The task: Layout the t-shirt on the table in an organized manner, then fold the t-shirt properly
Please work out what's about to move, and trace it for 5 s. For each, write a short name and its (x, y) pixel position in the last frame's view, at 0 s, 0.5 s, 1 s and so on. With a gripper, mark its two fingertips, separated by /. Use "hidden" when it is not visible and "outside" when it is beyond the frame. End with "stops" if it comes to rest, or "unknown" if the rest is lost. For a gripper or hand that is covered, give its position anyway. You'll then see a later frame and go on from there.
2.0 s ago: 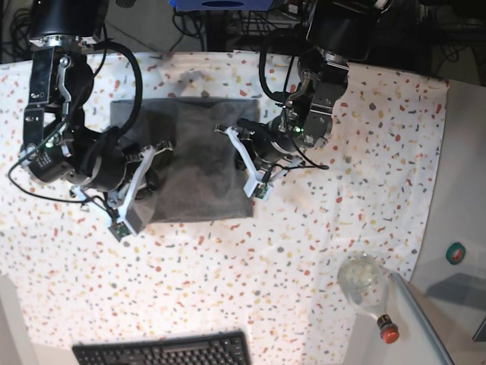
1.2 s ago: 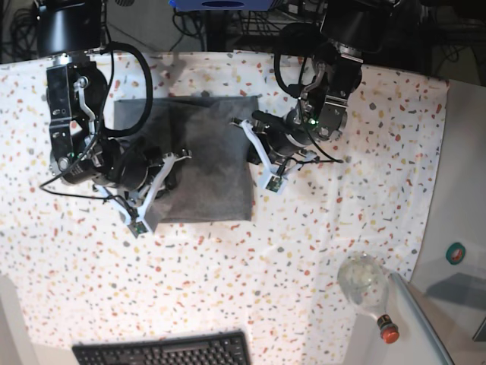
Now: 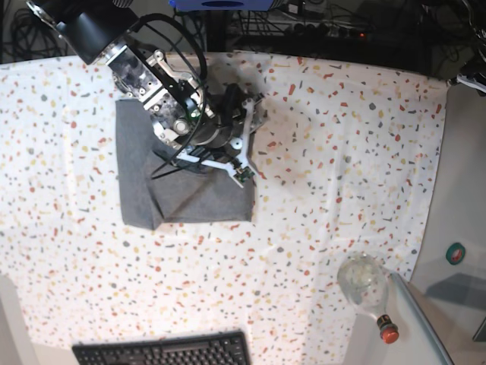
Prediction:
grey t-shirt: (187, 160) (187, 160) (191, 162) (208, 168) stops
robot's left gripper: (482, 91)/(482, 91) (478, 86)/(478, 86) (471, 94)/(471, 94) (471, 93)/(471, 93) (471, 96)/(471, 96) (471, 90)/(471, 90) (471, 91)/(471, 91) (471, 91)/(471, 91) (473, 92)/(473, 92) (477, 97)/(477, 97) (478, 97)/(478, 97)
robot's right gripper: (251, 137)/(226, 152) (140, 195)/(140, 195) (130, 169)/(130, 169) (172, 197)/(172, 197) (186, 198)/(185, 198) (168, 189)/(167, 189) (174, 175)/(174, 175) (204, 194)/(203, 194) (233, 223)/(232, 223) (255, 148)/(255, 149) (247, 126)/(226, 135)

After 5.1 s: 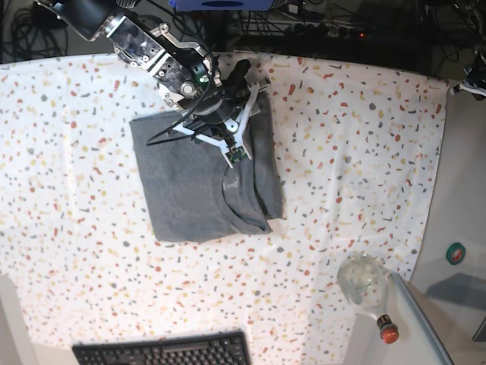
robot's left gripper: (478, 97)/(478, 97) (477, 96)/(477, 96) (477, 96)/(477, 96) (476, 95)/(476, 96) (477, 95)/(477, 95) (477, 96)/(477, 96) (475, 97)/(475, 97) (412, 130)/(399, 135) (318, 150)/(287, 163) (277, 160)/(242, 171) (252, 160)/(243, 162)
robot's right gripper: (246, 127)/(225, 136) (252, 146)/(251, 147) (268, 131)/(231, 146) (248, 136)/(226, 144) (249, 137)/(247, 138) (240, 113)/(237, 114) (247, 112)/(240, 115) (228, 133)/(206, 138) (180, 140)/(159, 143) (179, 139)/(158, 142) (137, 154)/(117, 154)

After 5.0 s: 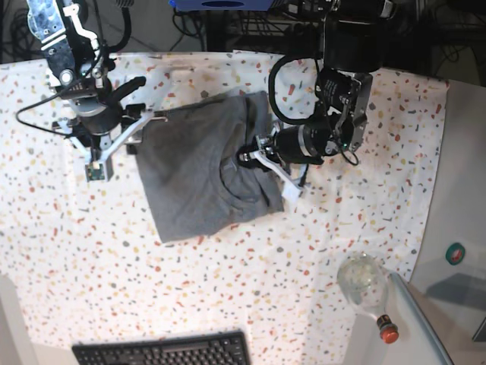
grey t-shirt: (208, 166) (204, 160) (213, 158) (215, 158) (211, 151) (200, 142) stops
robot's left gripper: (247, 157)/(243, 158) (260, 173)/(259, 171) (213, 199)/(213, 197) (215, 194)/(215, 191) (217, 186)/(217, 183) (197, 181)/(197, 179) (200, 181)/(199, 178) (203, 180)/(202, 177) (204, 185)/(203, 174) (200, 227)/(194, 177) (224, 230)/(215, 215)
robot's right gripper: (132, 157)/(112, 157) (66, 163)/(47, 158) (32, 130)/(32, 130) (33, 130)/(32, 130) (33, 130)/(33, 130) (34, 130)/(34, 130) (34, 130)/(34, 130) (37, 129)/(36, 129) (38, 128)/(38, 128) (38, 129)/(38, 129) (71, 133)/(71, 133)

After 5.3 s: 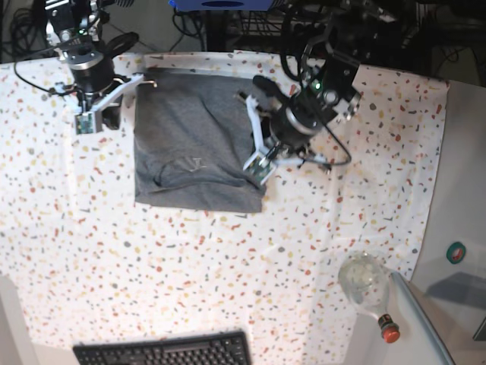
grey t-shirt: (202, 141) (202, 141) (202, 141) (195, 148) (192, 150) (192, 150) (192, 149) (193, 149) (200, 144) stops
robot's left gripper: (260, 161)/(260, 161) (330, 92)/(330, 92) (372, 90)/(372, 90) (363, 104)/(363, 104) (297, 167)/(297, 167) (255, 199)/(255, 199) (238, 221)/(238, 221) (224, 139)/(224, 139) (243, 120)/(242, 120) (272, 85)/(272, 85) outside
robot's right gripper: (113, 131)/(113, 131) (153, 145)/(152, 146) (150, 181)/(149, 181) (144, 189)/(144, 189) (151, 192)/(151, 192) (151, 193)/(150, 193) (145, 180)/(145, 180) (167, 142)/(167, 143) (160, 140)/(160, 140) (87, 87)/(86, 87) outside

